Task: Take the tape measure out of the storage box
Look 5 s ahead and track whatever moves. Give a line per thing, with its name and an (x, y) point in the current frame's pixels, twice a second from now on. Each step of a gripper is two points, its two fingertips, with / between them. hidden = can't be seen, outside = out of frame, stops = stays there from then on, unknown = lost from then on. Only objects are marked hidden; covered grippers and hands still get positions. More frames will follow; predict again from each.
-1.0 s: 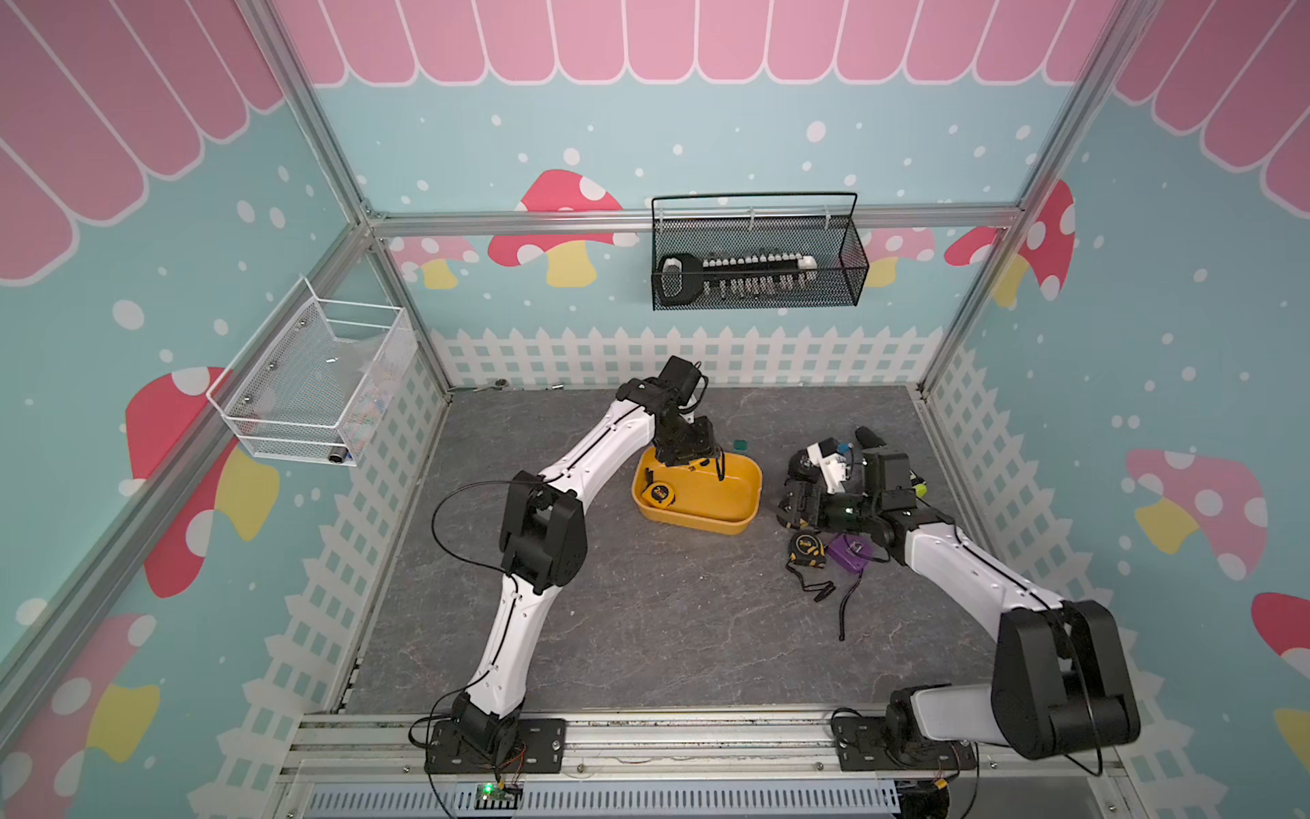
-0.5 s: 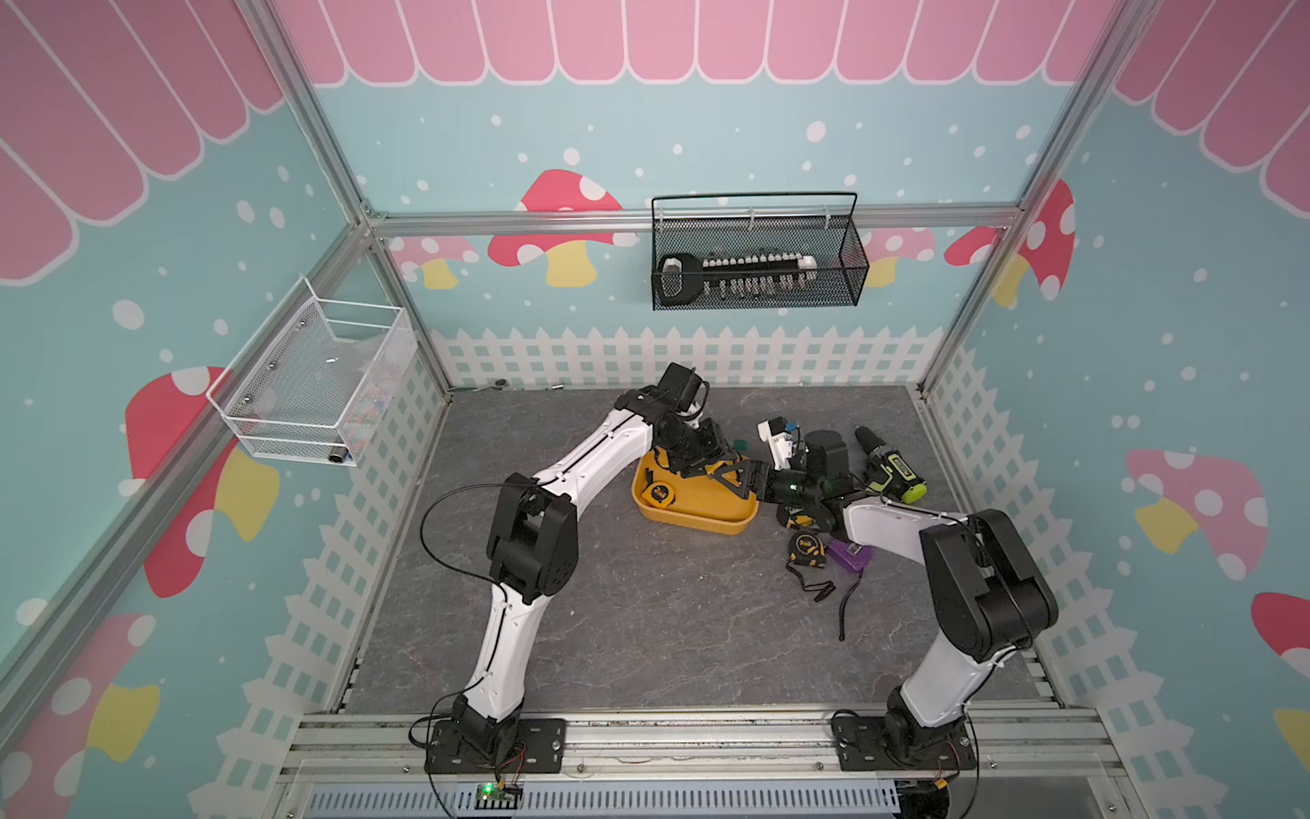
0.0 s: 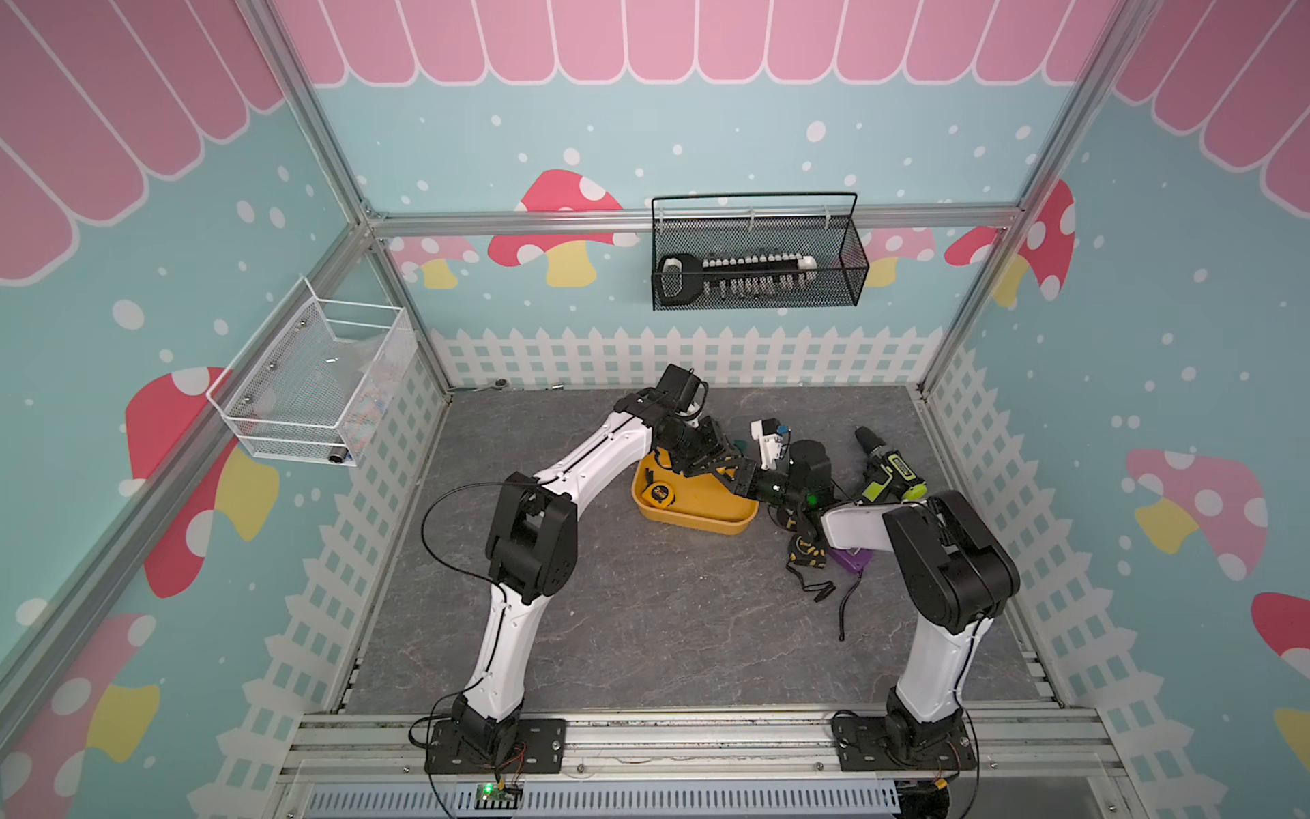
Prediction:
small yellow tape measure: (723, 463) (759, 446) (772, 444) (768, 456) stops
robot's left gripper: (716, 469)/(737, 456) (675, 461)/(721, 453) (644, 486)/(688, 499) (639, 487)/(681, 504) (639, 490)/(680, 509) (647, 492)/(685, 509) (654, 490)/(687, 506) (671, 489)/(688, 496) (651, 489)/(692, 506) (654, 503)/(687, 518) (668, 491)/(695, 500)
robot's right gripper: (711, 465)/(718, 468) (743, 466)/(747, 470) (766, 451)/(768, 457) (761, 461)/(767, 472) (772, 440)/(792, 459) (777, 449)/(800, 464) (777, 461)/(801, 476) (778, 460)/(801, 473) (776, 472)/(799, 485) (776, 475)/(799, 487) (774, 483)/(795, 494)

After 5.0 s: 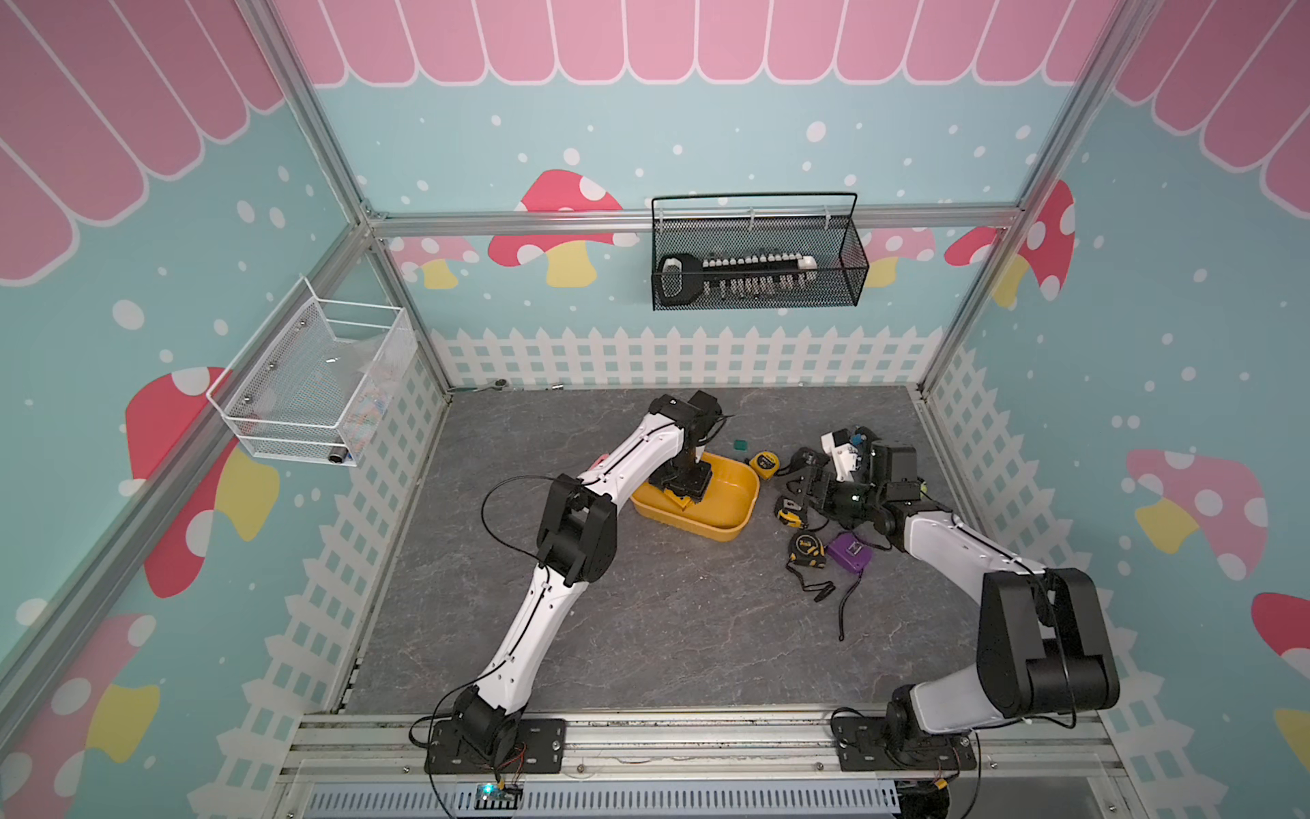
yellow tape measure: (680, 487) (697, 459) (715, 465) (730, 463) (805, 458) (781, 513) (764, 537) (757, 547) stops
robot's left gripper: (668, 491)/(695, 500) (691, 465)/(721, 459) (704, 475)/(732, 465) (698, 472)/(738, 457) (651, 435)/(700, 435) (609, 454)/(657, 454) (571, 459)/(620, 453) (498, 505)/(549, 495) (503, 502)/(552, 495) (506, 490)/(555, 485) (506, 490)/(555, 485)
robot's right gripper: (774, 483)/(795, 494) (721, 502)/(737, 505) (706, 468)/(718, 467) (711, 464)/(716, 465) (807, 456)/(813, 460) (764, 525)/(770, 530) (756, 508)/(788, 518) (844, 490)/(896, 491) (832, 518)/(881, 511) (825, 493)/(874, 483) (825, 493)/(874, 483)

